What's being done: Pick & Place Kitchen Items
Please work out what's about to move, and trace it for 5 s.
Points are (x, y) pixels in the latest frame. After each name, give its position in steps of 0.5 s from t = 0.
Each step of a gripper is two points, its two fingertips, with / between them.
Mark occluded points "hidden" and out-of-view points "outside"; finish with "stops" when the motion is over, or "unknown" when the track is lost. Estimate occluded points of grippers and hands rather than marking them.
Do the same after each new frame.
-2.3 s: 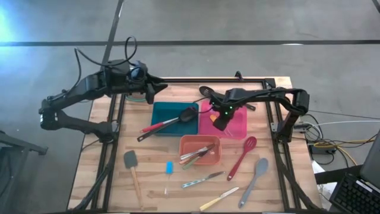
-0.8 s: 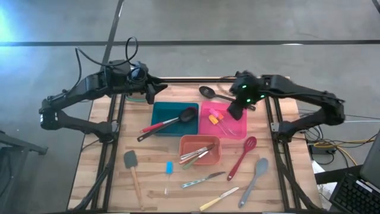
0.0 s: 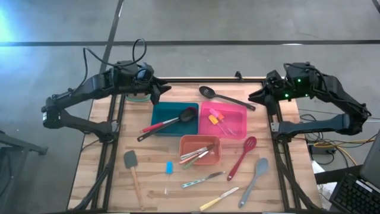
black slotted spoon: (224, 97) (224, 97) (224, 97) (224, 97) (224, 97) (224, 97) (224, 97) (225, 97) (226, 96) (226, 95) (231, 85)
robot's left gripper: (167, 82)/(171, 87) (168, 82)/(171, 87) (168, 82)/(171, 87) (167, 84)/(170, 88) (167, 83)/(170, 88) (167, 83)/(170, 88) (167, 84)/(171, 89) (168, 90)/(171, 94) (168, 89)/(171, 94) (167, 89)/(171, 93) (169, 86)/(173, 91)
robot's right gripper: (248, 100)/(249, 97) (246, 97)/(247, 95) (234, 97)/(235, 95) (242, 107)/(244, 105) (245, 97)/(246, 95) (244, 92)/(245, 90) (236, 95)/(237, 93) (231, 99)/(234, 96) (230, 103)/(233, 99) (232, 102)/(233, 100) (234, 89)/(235, 88)

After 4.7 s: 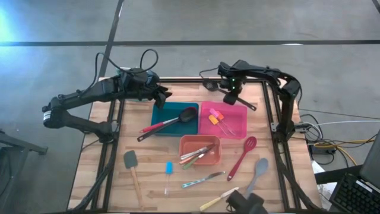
black slotted spoon: (227, 95) (233, 79) (239, 64) (237, 57) (229, 56) (222, 55) (222, 56) (221, 54) (207, 63) (188, 89) (171, 112)
robot's left gripper: (168, 89)/(172, 93) (171, 84)/(175, 88) (193, 89)/(195, 94) (196, 79)/(201, 84) (200, 75)/(207, 81) (206, 75)/(212, 81) (211, 77)/(212, 78) (210, 76)/(210, 77) (190, 77)/(190, 78) (162, 109)/(161, 110) (151, 124)/(152, 124)
robot's right gripper: (233, 100)/(234, 99) (233, 81)/(234, 80) (236, 73)/(236, 71) (222, 67)/(224, 65) (213, 67)/(214, 65) (211, 68)/(212, 66) (210, 69)/(212, 68) (211, 68)/(213, 66) (230, 74)/(236, 70) (237, 82)/(243, 78) (230, 89)/(236, 84)

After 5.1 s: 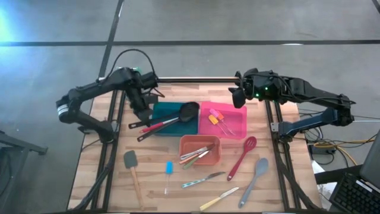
robot's left gripper: (149, 125)/(149, 126) (155, 130)/(155, 130) (159, 127)/(160, 127) (160, 128)/(162, 125) (157, 126)/(161, 126) (150, 121)/(155, 123) (150, 106)/(155, 108) (148, 111)/(153, 113) (161, 140)/(165, 143) (174, 151)/(178, 155) (200, 174)/(200, 180)
robot's right gripper: (229, 89)/(235, 85) (228, 90)/(233, 85) (228, 91)/(234, 86) (229, 91)/(234, 87) (229, 91)/(234, 87) (229, 91)/(234, 87) (228, 91)/(234, 87) (229, 92)/(234, 87) (231, 98)/(236, 92) (236, 118)/(239, 111) (240, 117)/(243, 110)

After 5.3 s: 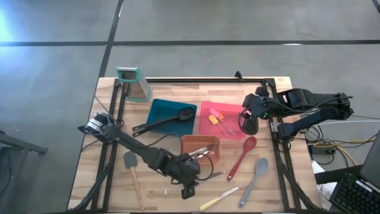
robot's left gripper: (197, 179)/(198, 185) (191, 180)/(192, 185) (194, 180)/(195, 186) (192, 186)/(193, 191) (190, 194)/(190, 196) (188, 188)/(188, 195) (190, 187)/(190, 195) (188, 183)/(188, 189) (187, 180)/(187, 186) (185, 184)/(185, 186) (189, 187)/(189, 189)

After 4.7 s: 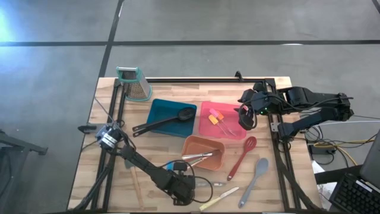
knife with teal patterned handle: (204, 185) (208, 185) (199, 154) (195, 149) (195, 153) (195, 155) (196, 157) (196, 157) (196, 157) (196, 156) (194, 153)
robot's left gripper: (186, 184)/(186, 186) (188, 186)/(188, 188) (178, 160)/(179, 162) (180, 149)/(180, 151) (177, 153)/(178, 155) (177, 153)/(178, 162) (170, 137)/(172, 147) (161, 110)/(166, 121) (146, 95)/(152, 106) (146, 93)/(151, 103) (148, 94)/(154, 105)
robot's right gripper: (235, 109)/(238, 102) (235, 109)/(238, 102) (234, 109)/(237, 102) (234, 109)/(237, 102) (233, 109)/(236, 102) (233, 109)/(236, 102) (235, 120)/(237, 113) (227, 154)/(227, 150) (208, 183)/(208, 183) (209, 185)/(209, 185) (208, 174)/(208, 174)

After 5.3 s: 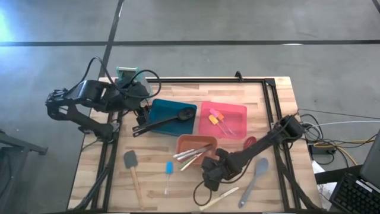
robot's left gripper: (149, 95)/(154, 105) (144, 97)/(150, 107) (139, 101)/(145, 110) (153, 107)/(157, 115) (162, 120)/(165, 129) (161, 119)/(161, 128) (167, 122)/(169, 132) (167, 111)/(170, 121) (160, 99)/(166, 107) (156, 96)/(163, 104) (156, 95)/(162, 104)
robot's right gripper: (210, 170)/(210, 170) (209, 169)/(209, 169) (222, 149)/(222, 149) (233, 128)/(233, 128) (248, 114)/(248, 114) (253, 107)/(253, 107) (253, 106)/(253, 106) (261, 112)/(261, 112) (254, 118)/(254, 118) (252, 110)/(252, 110) (245, 111)/(245, 111)

